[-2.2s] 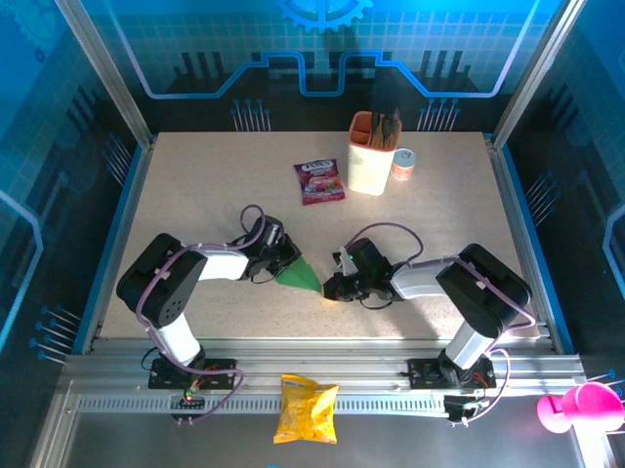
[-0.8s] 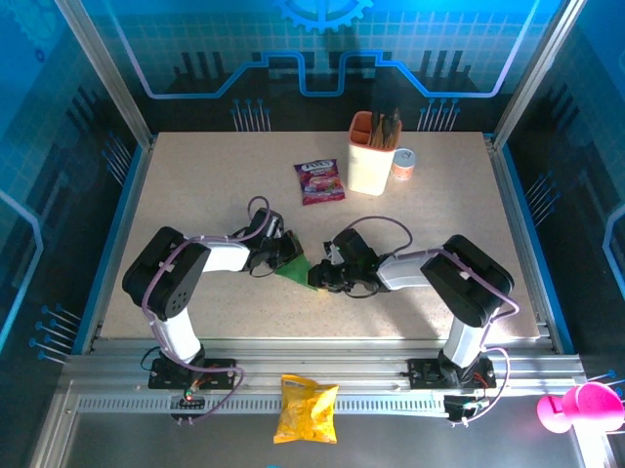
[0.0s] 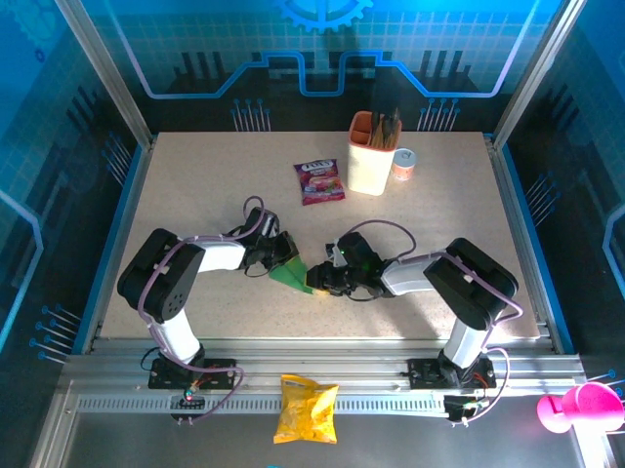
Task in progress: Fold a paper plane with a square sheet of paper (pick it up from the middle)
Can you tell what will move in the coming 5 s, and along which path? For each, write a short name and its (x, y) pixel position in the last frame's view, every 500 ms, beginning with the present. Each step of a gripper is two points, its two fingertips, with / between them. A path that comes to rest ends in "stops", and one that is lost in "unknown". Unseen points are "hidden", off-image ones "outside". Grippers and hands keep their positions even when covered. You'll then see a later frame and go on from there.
green folded paper: (288, 270) (288, 270) (288, 270) (292, 269) (327, 242) (369, 214) (365, 242) (353, 263) stops
robot's left gripper: (296, 254)/(296, 254) (296, 254)/(296, 254) (295, 254)/(295, 254) (295, 254)/(295, 254) (274, 238)/(275, 237) (267, 250)/(270, 247) (255, 248)/(258, 245) (245, 256)/(248, 252) (279, 250)/(283, 246) (345, 281)/(346, 280) (348, 290)/(348, 290)
robot's right gripper: (306, 283)/(314, 287) (307, 283)/(313, 286) (308, 286)/(310, 286) (309, 287)/(310, 287) (344, 258)/(344, 258) (409, 237)/(410, 237) (396, 265)/(397, 265) (320, 293)/(330, 284) (364, 255)/(379, 254) (383, 257)/(395, 262) (375, 260)/(386, 266)

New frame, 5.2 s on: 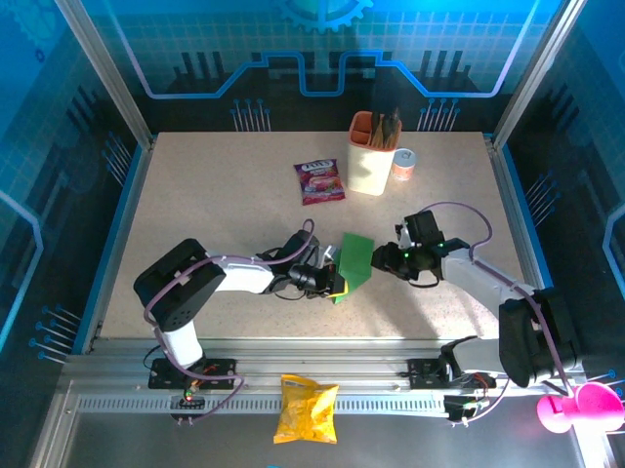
green folded paper: (353, 264) (345, 261) (341, 263) (338, 265) (335, 267) (333, 268) stops
robot's left gripper: (346, 291)/(346, 290) (335, 290)/(335, 290) (331, 291)/(331, 291) (330, 288)/(331, 288) (323, 308)/(324, 307) (325, 299)/(327, 298) (329, 277)/(330, 277) (323, 277)/(323, 277) (316, 278)/(317, 278) (316, 276)/(317, 276) (315, 273)/(318, 273)
robot's right gripper: (373, 263)/(384, 268) (367, 273)/(378, 279) (350, 274)/(361, 280) (350, 276)/(351, 277) (346, 282)/(347, 282) (344, 282)/(344, 282) (344, 282)/(344, 283) (344, 283)/(344, 283) (342, 286)/(342, 286) (337, 278)/(343, 281) (343, 280)/(344, 280)

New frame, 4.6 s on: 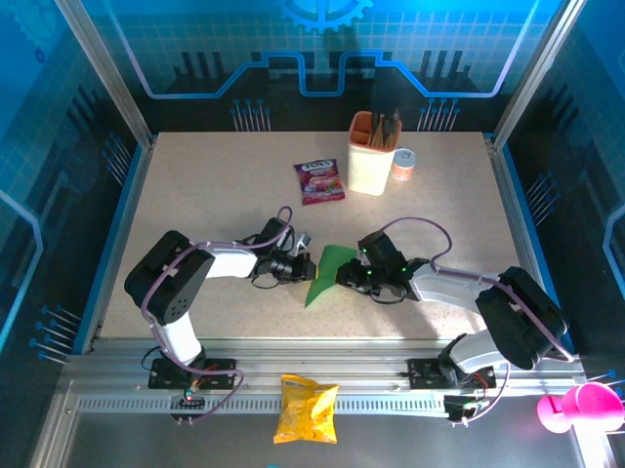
green folded paper: (330, 271) (329, 270) (329, 270) (328, 269) (327, 267) (324, 261) (322, 261) (320, 262) stops
robot's left gripper: (316, 276)/(317, 276) (313, 267)/(318, 267) (317, 282)/(329, 289) (318, 292)/(331, 304) (319, 295)/(323, 300) (317, 291)/(317, 292) (316, 290)/(316, 290) (317, 291)/(317, 291) (317, 292)/(317, 292) (313, 287)/(322, 292) (314, 289)/(326, 297)
robot's right gripper: (338, 279)/(345, 282) (343, 279)/(344, 279) (345, 278)/(345, 278) (342, 277)/(343, 278) (343, 277)/(343, 277) (339, 273)/(348, 277) (345, 253)/(355, 257) (330, 257)/(343, 261) (330, 269)/(330, 269) stops

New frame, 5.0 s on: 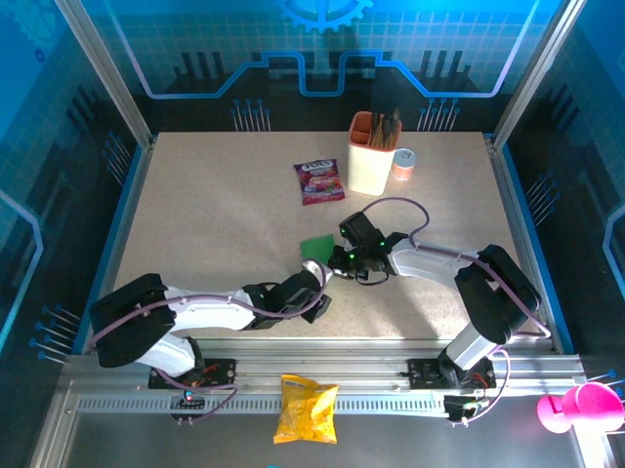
robot's left gripper: (314, 289)/(325, 297) (313, 286)/(324, 294) (311, 292)/(324, 302) (306, 290)/(319, 299) (310, 290)/(318, 295) (311, 290)/(319, 295) (312, 291)/(318, 295) (314, 292)/(316, 294) (309, 285)/(309, 285) (309, 294)/(309, 294) (309, 294)/(309, 294)
robot's right gripper: (330, 272)/(330, 272) (332, 273)/(332, 273) (330, 273)/(330, 274) (331, 277)/(331, 277) (330, 275)/(330, 275) (329, 275)/(330, 275) (329, 275)/(329, 275) (328, 275)/(329, 276) (330, 269)/(338, 272) (334, 249)/(340, 250) (310, 246)/(313, 246)

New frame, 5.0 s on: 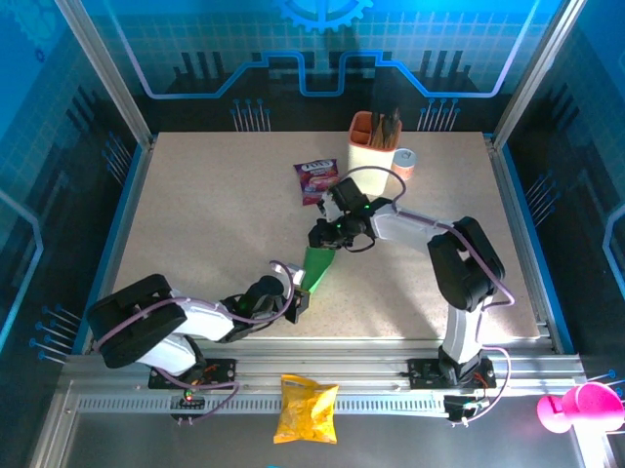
robot's right gripper: (310, 246)/(314, 246) (306, 257)/(308, 257) (309, 260)/(310, 260) (309, 259)/(310, 260) (310, 231)/(313, 232) (315, 281)/(315, 281) (307, 279)/(308, 279) (310, 282)/(311, 282) (309, 281)/(310, 281) (311, 276)/(311, 276) (307, 270)/(308, 270)

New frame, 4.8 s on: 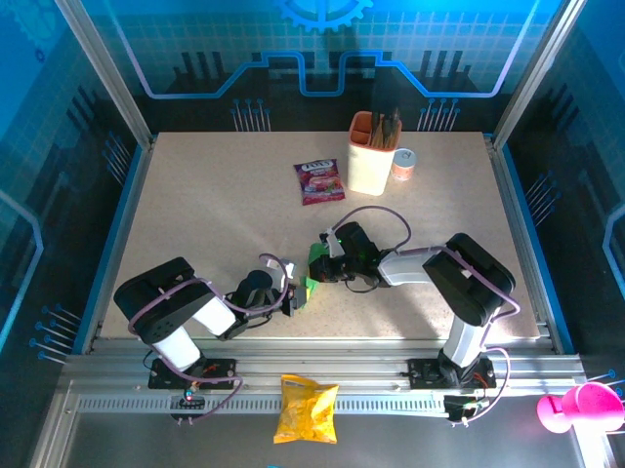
robot's left gripper: (308, 291)/(308, 291) (308, 290)/(308, 290) (308, 291)/(308, 291) (305, 289)/(306, 289) (309, 289)/(309, 289) (315, 292)/(315, 293) (312, 295)/(312, 295) (301, 306)/(302, 306) (298, 296)/(299, 296) (310, 295)/(310, 295) (310, 297)/(310, 297)

